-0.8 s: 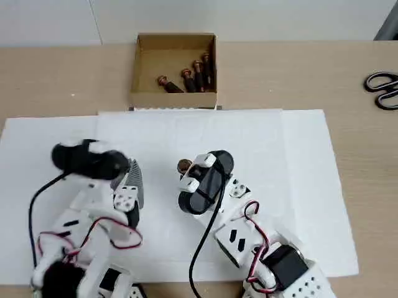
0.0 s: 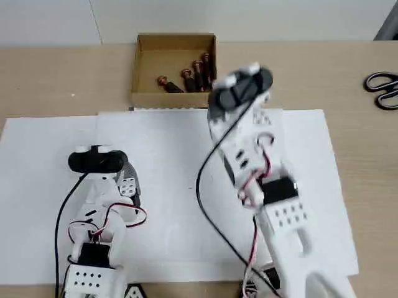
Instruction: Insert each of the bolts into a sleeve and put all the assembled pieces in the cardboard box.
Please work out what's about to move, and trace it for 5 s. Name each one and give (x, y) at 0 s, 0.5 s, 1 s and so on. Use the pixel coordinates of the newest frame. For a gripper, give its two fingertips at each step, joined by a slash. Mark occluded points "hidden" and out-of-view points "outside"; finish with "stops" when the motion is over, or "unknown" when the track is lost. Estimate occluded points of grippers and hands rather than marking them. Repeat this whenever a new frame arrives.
copper bolt in black sleeve: (189, 83) (189, 83) hidden hidden (181, 84) stops
right gripper: (212, 111)/(223, 106) (195, 73)/(206, 68) (186, 72)/(197, 68) (185, 78)/(196, 74) (186, 77)/(201, 72) (193, 69)/(208, 64) (215, 76)/(233, 72) (245, 97)/(266, 91) (263, 135)/(284, 131) (274, 175)/(291, 173) (269, 184)/(284, 183)

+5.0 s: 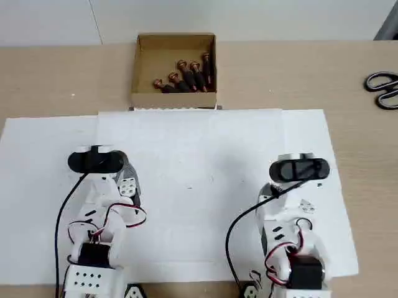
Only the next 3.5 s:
right gripper: (269, 184)/(284, 183) (268, 195)/(274, 194) stops

